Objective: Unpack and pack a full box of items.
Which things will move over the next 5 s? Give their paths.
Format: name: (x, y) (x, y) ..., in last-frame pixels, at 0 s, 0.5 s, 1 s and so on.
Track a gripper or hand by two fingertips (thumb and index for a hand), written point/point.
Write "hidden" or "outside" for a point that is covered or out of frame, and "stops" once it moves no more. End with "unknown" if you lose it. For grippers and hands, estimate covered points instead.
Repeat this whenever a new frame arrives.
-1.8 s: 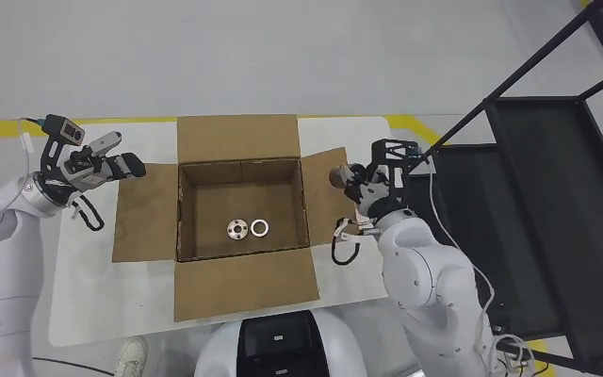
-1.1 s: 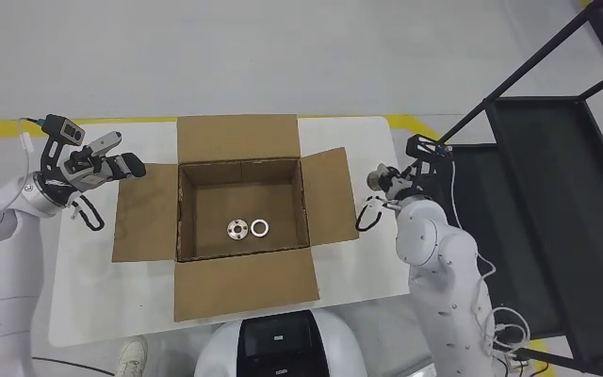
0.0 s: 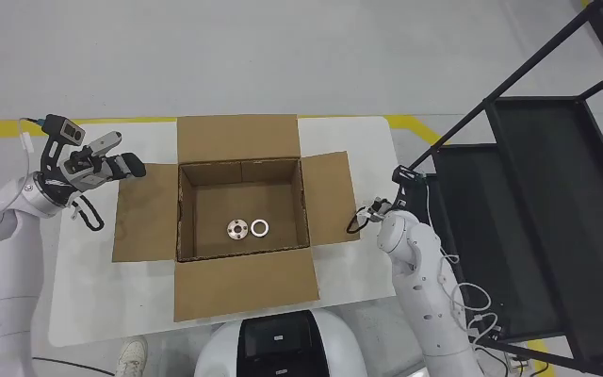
metal cylinder: (380, 210) (388, 221) (385, 224) hidden hidden hidden (384, 224) stops
robot's right gripper: (377, 199)/(393, 207) (386, 208)/(401, 216) (383, 210)/(398, 219) (370, 204)/(410, 226) (381, 186)/(426, 214) (345, 166)/(405, 176) (265, 200)/(327, 175) stops

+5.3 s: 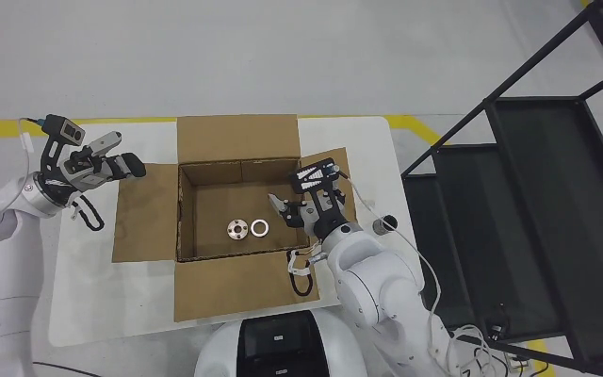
robot's right gripper: (265, 200)/(328, 175) (265, 200)/(328, 175) (219, 228)/(272, 198) (214, 243)/(265, 217) (213, 239)/(264, 219) (197, 240)/(247, 216) (201, 236)/(248, 214) (209, 233)/(251, 215) (210, 235)/(248, 220) (213, 235)/(250, 220) (223, 231)/(240, 224)

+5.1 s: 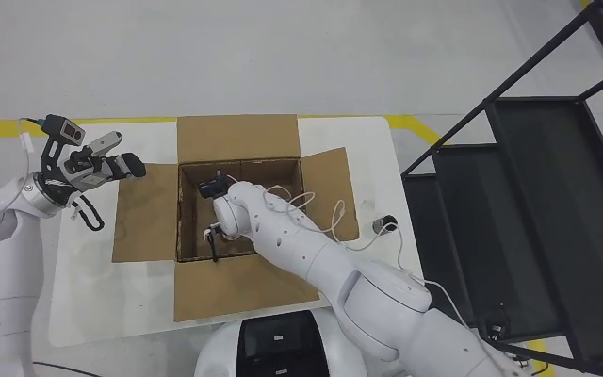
metal flange with holes: (232, 230) (233, 226) hidden hidden hidden hidden hidden hidden hidden (216, 218) (236, 214)
robot's right gripper: (220, 229)/(238, 222) (223, 222)/(241, 216) (209, 228)/(254, 212) (209, 230)/(253, 213) (215, 229)/(251, 216) (221, 221)/(241, 214) (206, 213)/(227, 206) (203, 215)/(226, 209) (198, 216)/(221, 210) (198, 216)/(221, 210) (203, 214)/(226, 208)

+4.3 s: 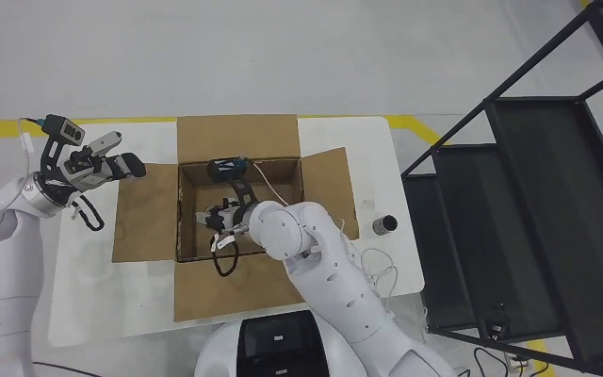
metal flange with holes: (208, 220) (228, 215) (248, 211) (328, 205) (365, 224) (372, 244) (362, 250) (358, 248) (357, 248) hidden hidden
robot's right gripper: (198, 216)/(221, 210) (198, 216)/(221, 210) (239, 207)/(262, 204) (317, 193)/(334, 200) (373, 207)/(385, 220) (362, 238)/(375, 251) (353, 241)/(367, 252) (347, 240)/(362, 251) (344, 230)/(374, 253) (361, 213)/(390, 247) (369, 171)/(391, 197)

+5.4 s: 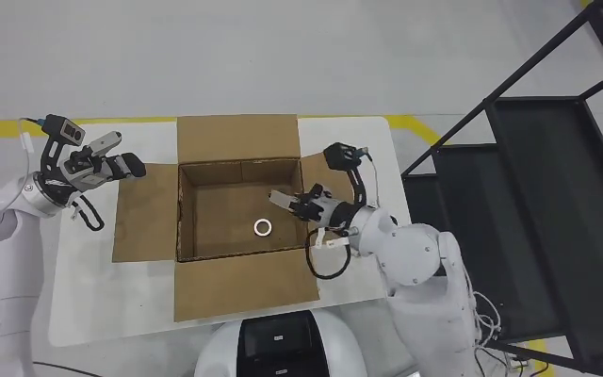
robot's right gripper: (268, 196)/(312, 195) (239, 219)/(279, 214) (249, 224)/(265, 221) (234, 219)/(281, 212) (233, 219)/(282, 211) (233, 219)/(282, 211) (241, 217)/(290, 213) (250, 210)/(299, 209) (252, 209)/(300, 209) (245, 212)/(294, 209) (245, 212)/(294, 209)

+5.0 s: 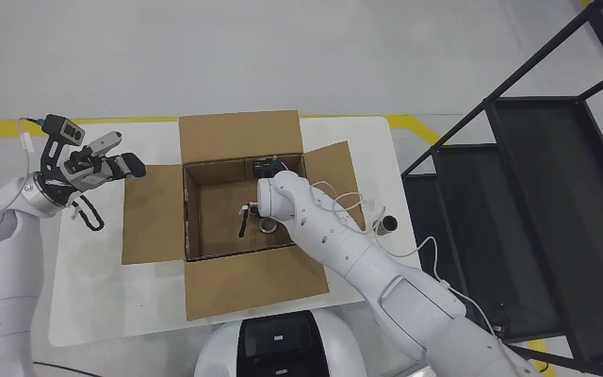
robot's right gripper: (245, 212)/(294, 209) (245, 212)/(294, 209) (245, 212)/(294, 209) (243, 221)/(292, 214) (257, 220)/(294, 216) (264, 221)/(287, 219) (272, 221)/(273, 221) (268, 213)/(269, 213) (260, 215)/(260, 214) (260, 215)/(260, 214) (283, 225)/(283, 225)

